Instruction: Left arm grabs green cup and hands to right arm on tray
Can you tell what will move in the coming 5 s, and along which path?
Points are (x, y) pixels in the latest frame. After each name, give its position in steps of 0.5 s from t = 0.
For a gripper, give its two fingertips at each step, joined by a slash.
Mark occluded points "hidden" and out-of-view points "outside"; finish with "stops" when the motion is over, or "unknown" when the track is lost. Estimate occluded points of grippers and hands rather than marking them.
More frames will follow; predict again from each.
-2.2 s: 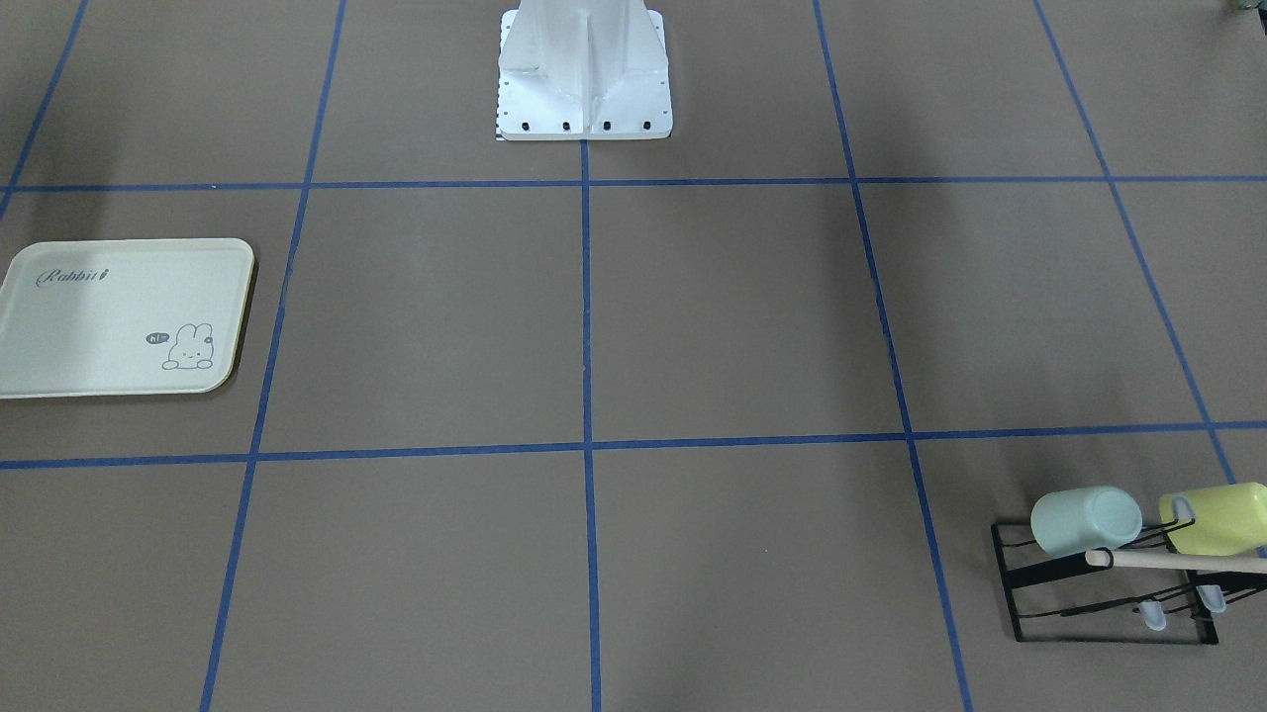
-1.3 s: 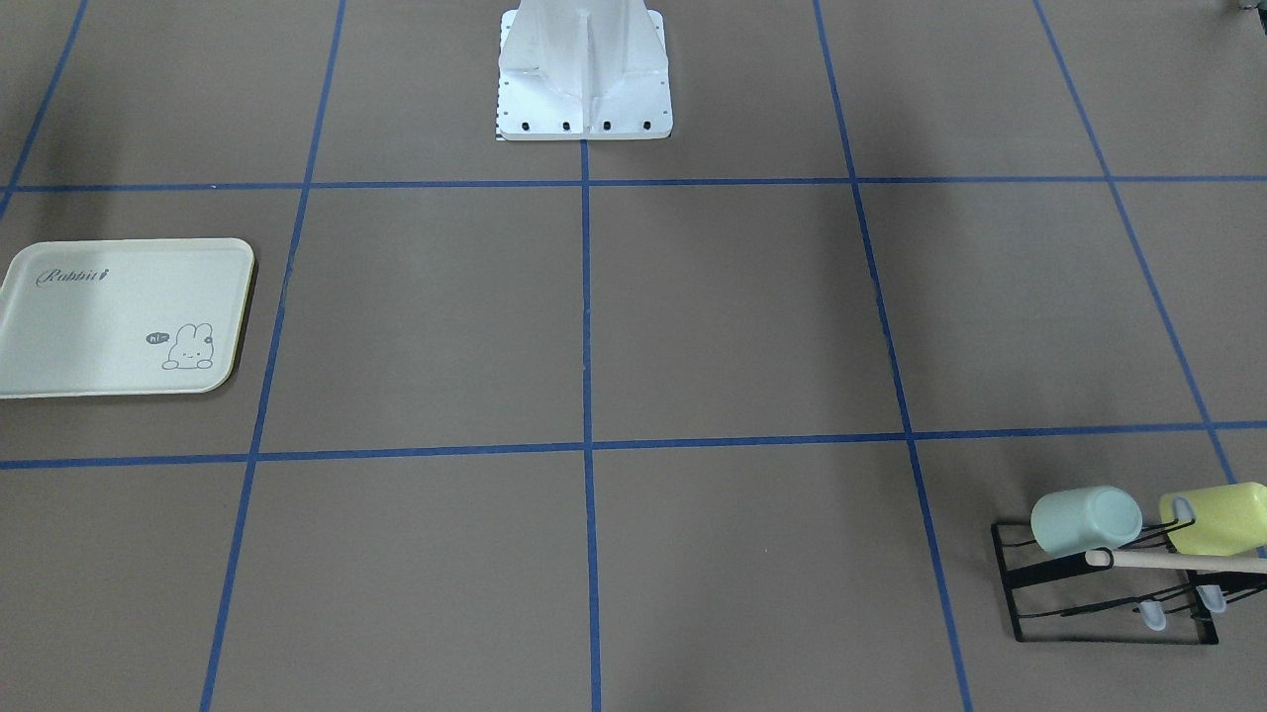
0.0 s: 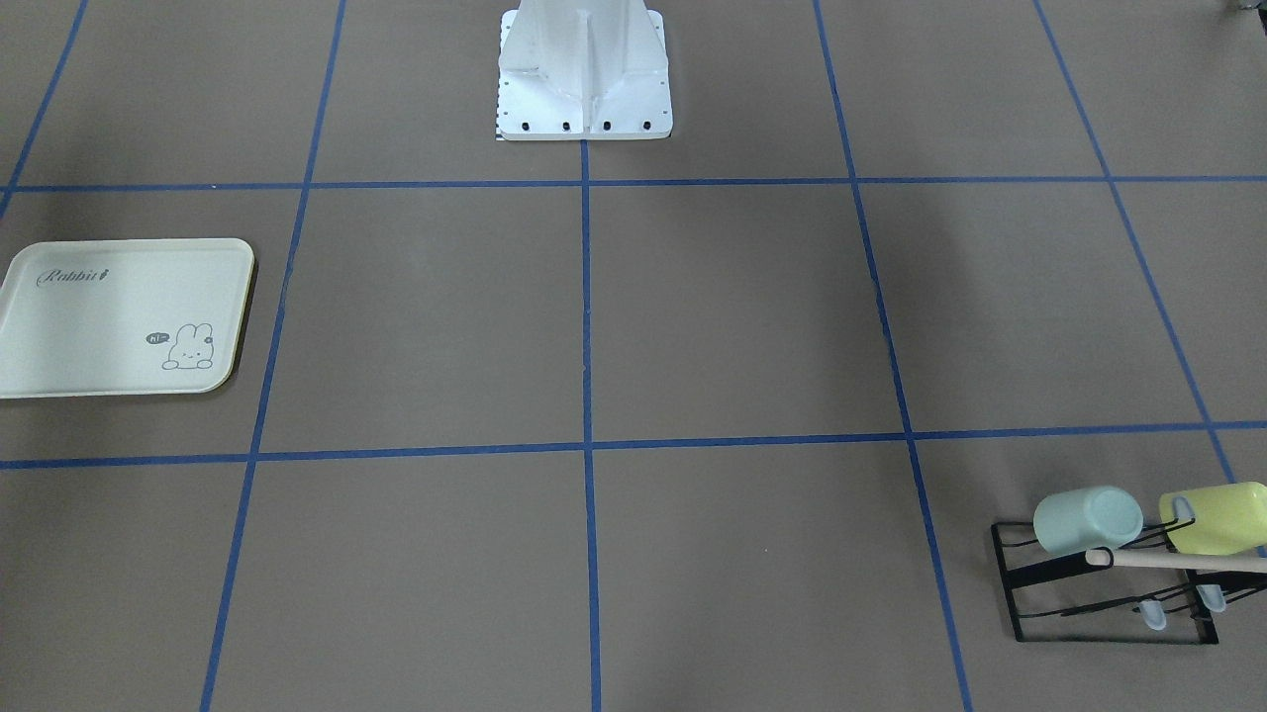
pale green cup: (1087, 520) (1087, 520) (1087, 520) (1087, 520) (1087, 520) (1087, 520) (1087, 520) (1087, 520) (1101, 514) (1132, 500) (1138, 475)
robot's left gripper: outside outside (1265, 440)/(1172, 406) (1188, 475)/(1098, 451) (1163, 516)/(1073, 496) (1142, 536)/(1051, 517) (1140, 532)/(1050, 514) (1135, 532)/(1054, 515) (1133, 536)/(1068, 522) (1180, 529)/(1110, 514) (1192, 466)/(1119, 451)
robot's right gripper: outside outside outside outside stops

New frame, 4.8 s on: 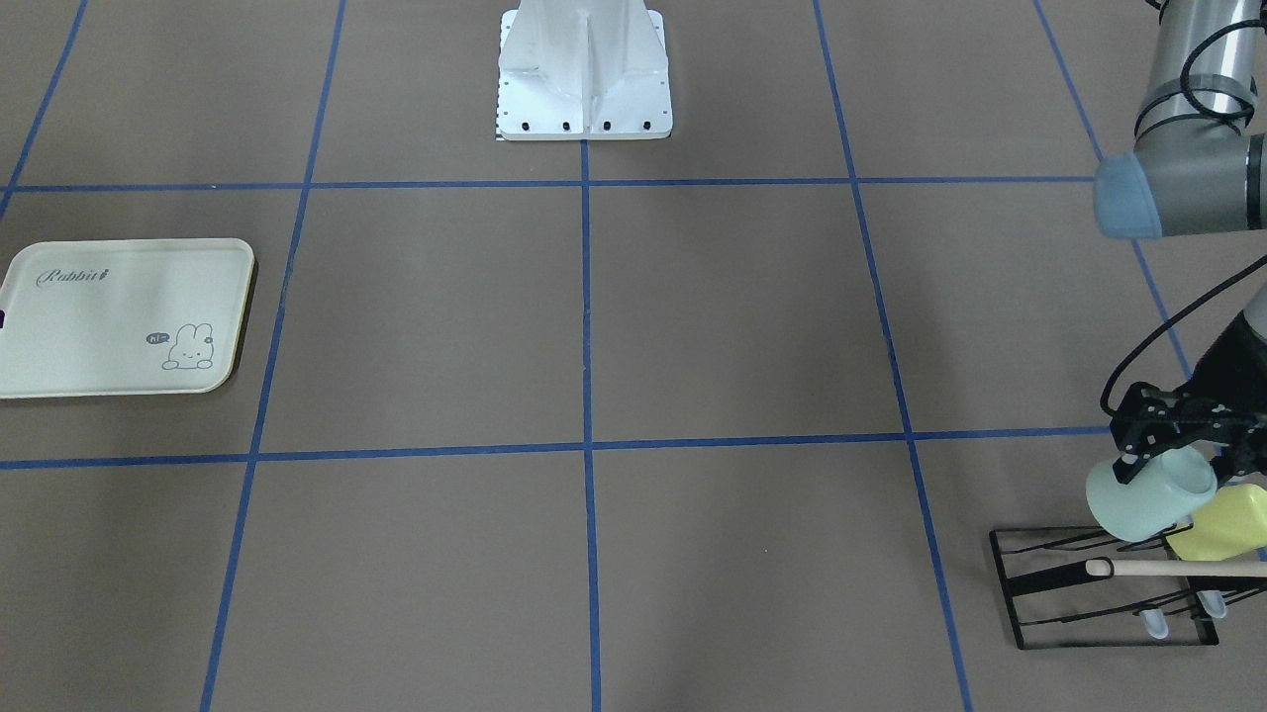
pale green cup: (1150, 492) (1121, 450) (1068, 399) (949, 319) (831, 239) (734, 157) (679, 72) (633, 10) (610, 0) hidden hidden
robot's left gripper: (1195, 500)/(1123, 485) (1183, 432)/(1109, 420) (1111, 411)/(1044, 404) (986, 353)/(929, 343) (860, 268)/(807, 248) (774, 166)/(723, 129) (706, 75)/(660, 17) (664, 19)/outside outside outside outside
robot's right gripper: outside (27, 327)/outside (138, 330)/(41, 364) (239, 295)/(159, 337) (314, 221)/(256, 284) (381, 121)/(353, 211) outside/(439, 100) outside/(501, 14) outside outside outside

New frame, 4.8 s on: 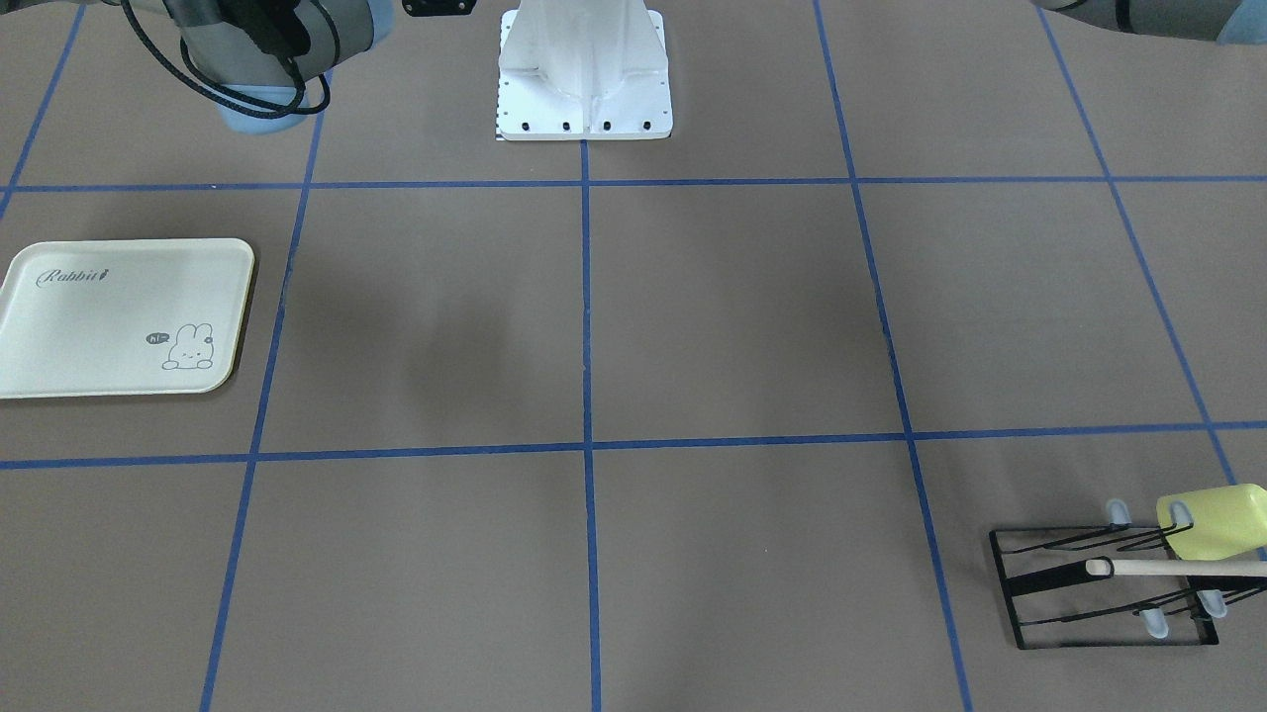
pale green cup: hidden hidden hidden hidden (566, 0) (566, 0) (566, 0) (566, 0) (566, 0) (554, 29) (512, 128)
robot's left gripper: outside outside outside outside outside outside outside outside outside (624, 4)/outside (631, 42)/outside
robot's right gripper: outside outside outside outside outside outside outside outside outside outside (500, 88)/(499, 93)

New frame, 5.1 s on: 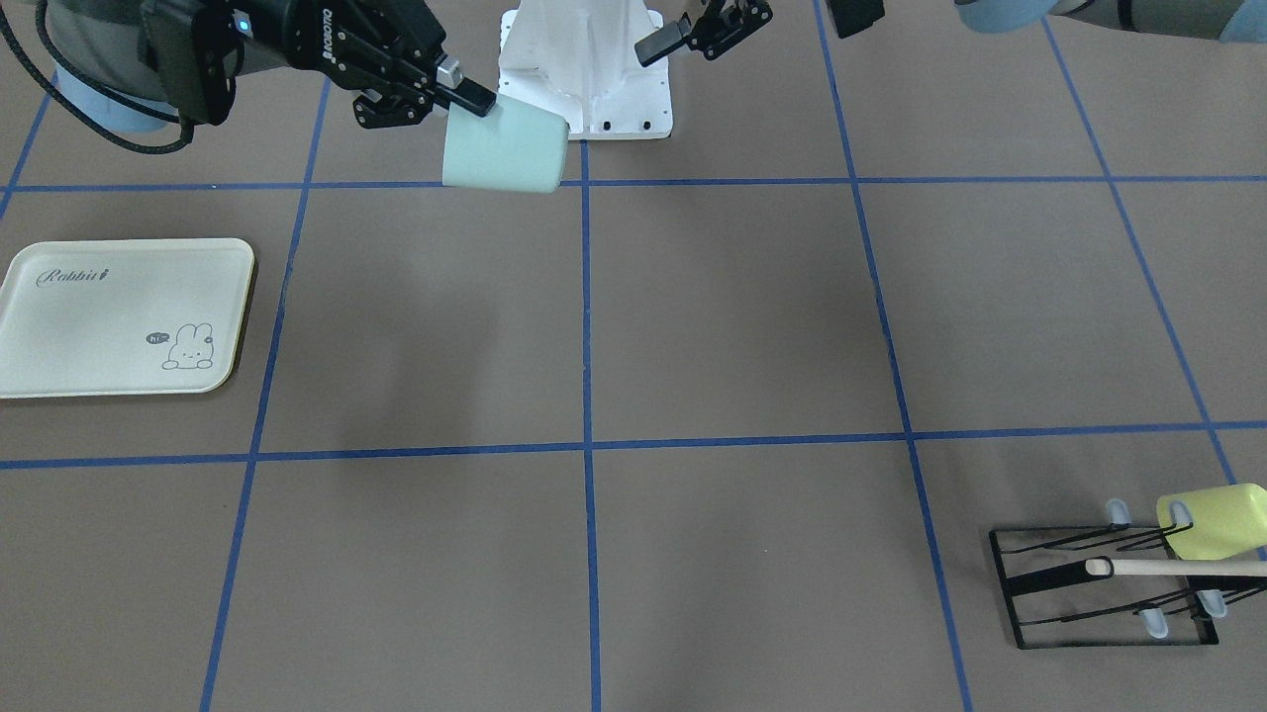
pale green cup: (505, 144) (401, 248) (285, 317) (188, 315) (106, 292) (57, 285) (67, 307) (79, 323) (96, 327) (105, 328) (108, 327)
robot's left gripper: (636, 57)/outside (716, 167)/(660, 111) (834, 265)/(766, 236) (1009, 309)/(930, 293) (1219, 288)/(1130, 281) outside/(1248, 264) outside outside stops
robot's right gripper: (492, 110)/(491, 114) (423, 239)/(420, 241) (299, 306)/(296, 307) (190, 309)/(185, 309) (110, 277)/(105, 278) (83, 268)/(78, 269) (74, 305)/(70, 306) (130, 319)/(126, 319) (139, 326)/(135, 327) (148, 330)/(119, 334) (133, 308)/(49, 323)

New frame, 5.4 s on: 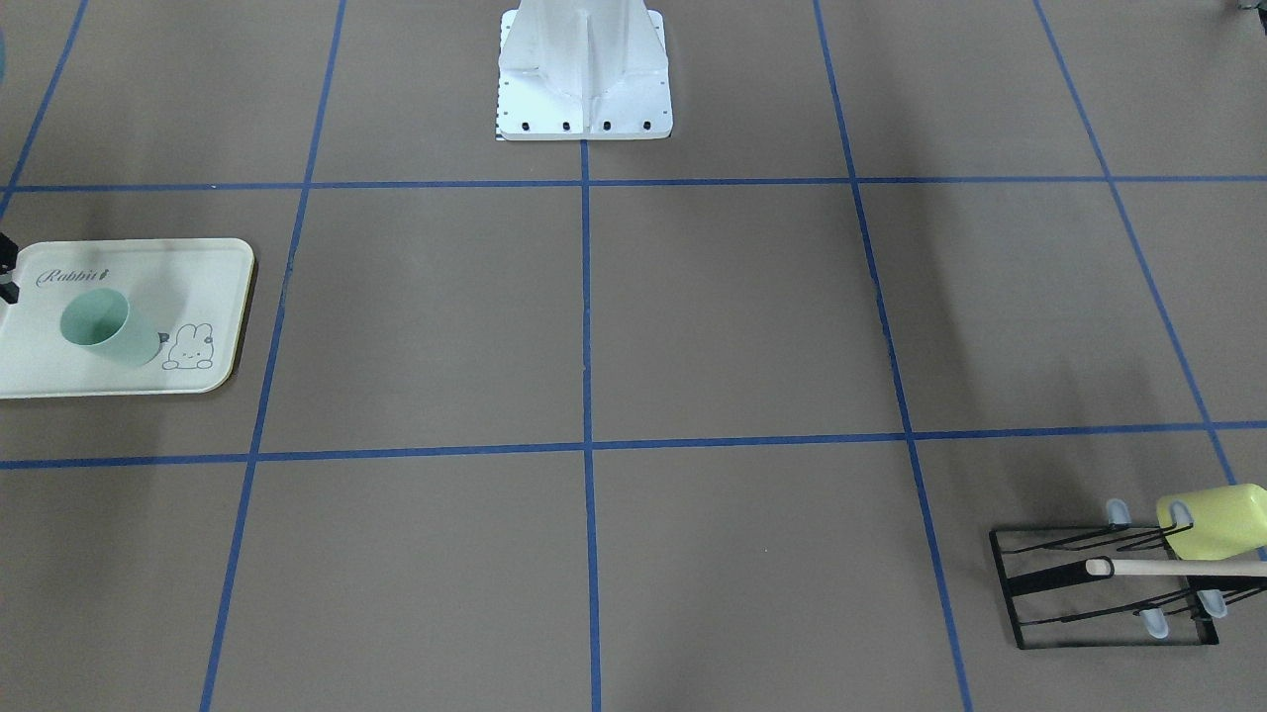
robot's right gripper: (17, 298)/outside outside outside stops

